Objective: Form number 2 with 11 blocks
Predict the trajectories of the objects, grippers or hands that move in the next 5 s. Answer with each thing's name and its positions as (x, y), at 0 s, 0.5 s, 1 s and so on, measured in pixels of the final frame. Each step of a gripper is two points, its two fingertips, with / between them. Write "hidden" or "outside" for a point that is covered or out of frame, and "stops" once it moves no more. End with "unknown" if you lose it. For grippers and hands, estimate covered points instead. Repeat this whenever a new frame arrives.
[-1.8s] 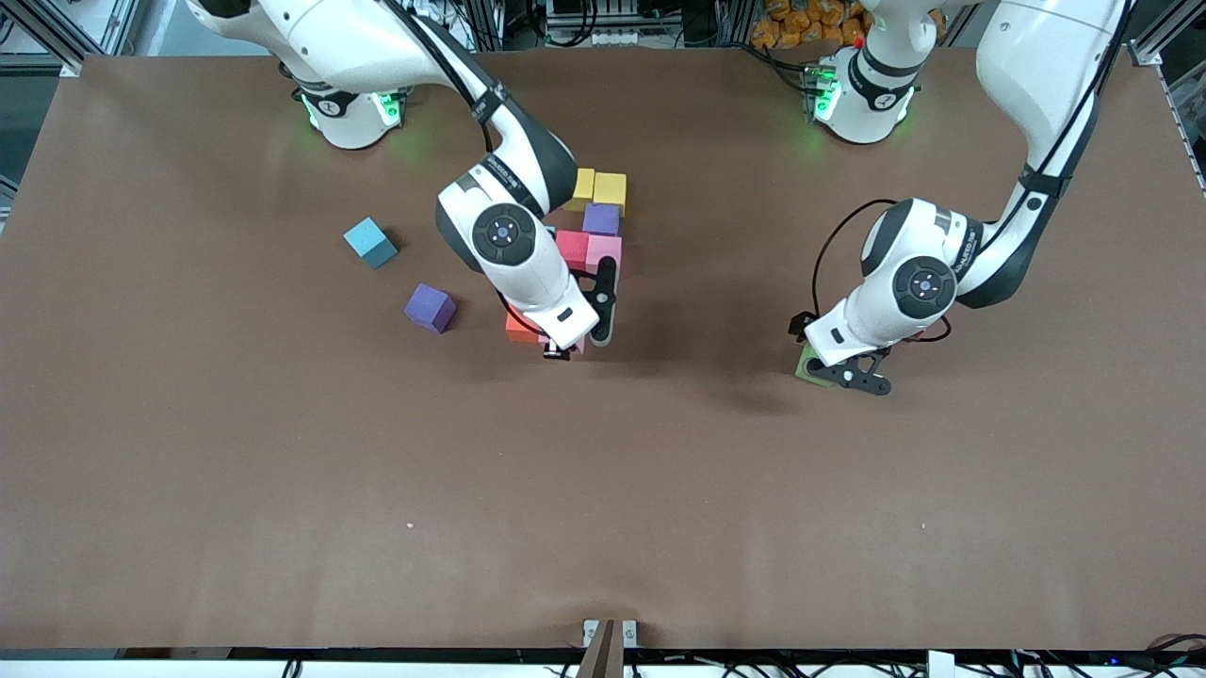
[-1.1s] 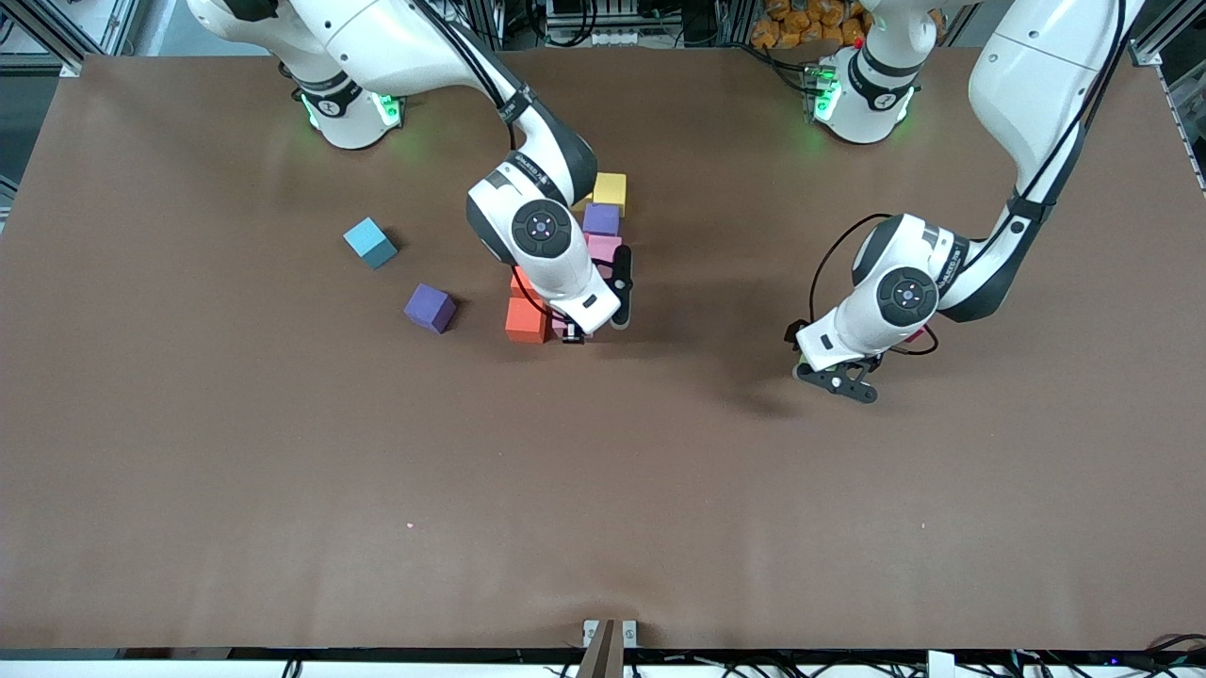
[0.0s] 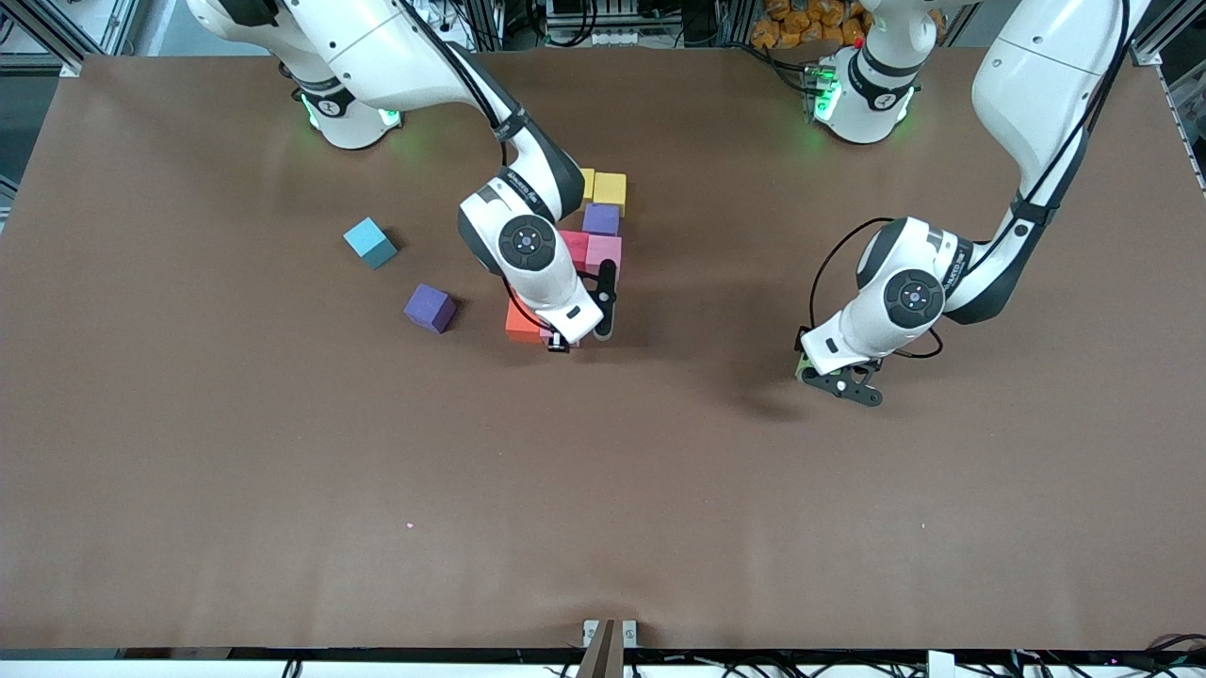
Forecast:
green block: (818, 363) (810, 369) (789, 373) (770, 367) (748, 360) (707, 351) (649, 338) (618, 331) (608, 327) stops
robot's left gripper: (808, 358)/(836, 367) (801, 366)/(829, 370) (777, 370)/(805, 368) (759, 367)/(786, 360) (742, 363)/(766, 349) (700, 357)/(717, 337) (646, 352)/(655, 326) (604, 333)/(609, 306) (609, 342)/(608, 316) (598, 338)/(597, 312) (596, 341)/(596, 315)
robot's right gripper: (567, 342)/(569, 313) (565, 343)/(568, 315) (563, 345)/(566, 313) (566, 349)/(571, 303) (562, 333)/(566, 285) (463, 350)/(480, 298) (321, 388)/(360, 336) (171, 363)/(237, 330) (109, 291)/(183, 274) (87, 267)/(163, 254) (91, 257)/(165, 244)

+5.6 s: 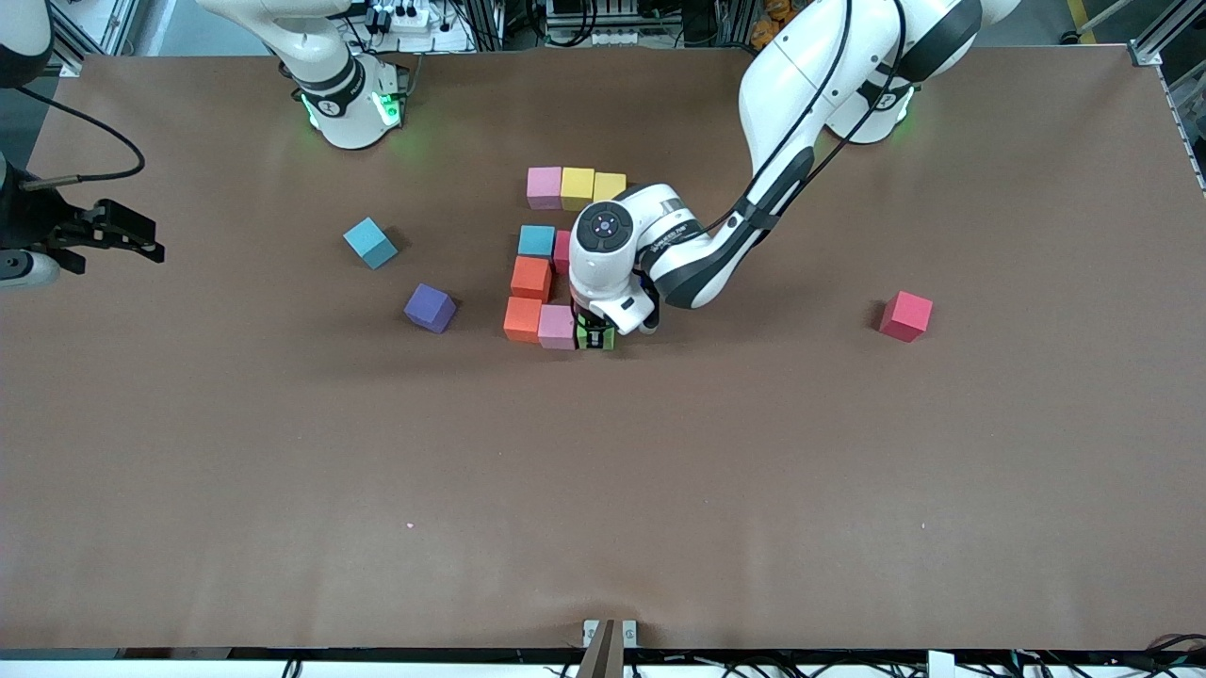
robot's left gripper: (593, 342)/(593, 316) (592, 343)/(593, 313) (590, 350)/(591, 304) (618, 350)/(622, 300) (714, 402)/(720, 346) (803, 387)/(819, 328) (814, 328)/(849, 278) (856, 306)/(908, 270) (885, 307)/(951, 292) (940, 265)/(1018, 265) (990, 221)/(1076, 226)

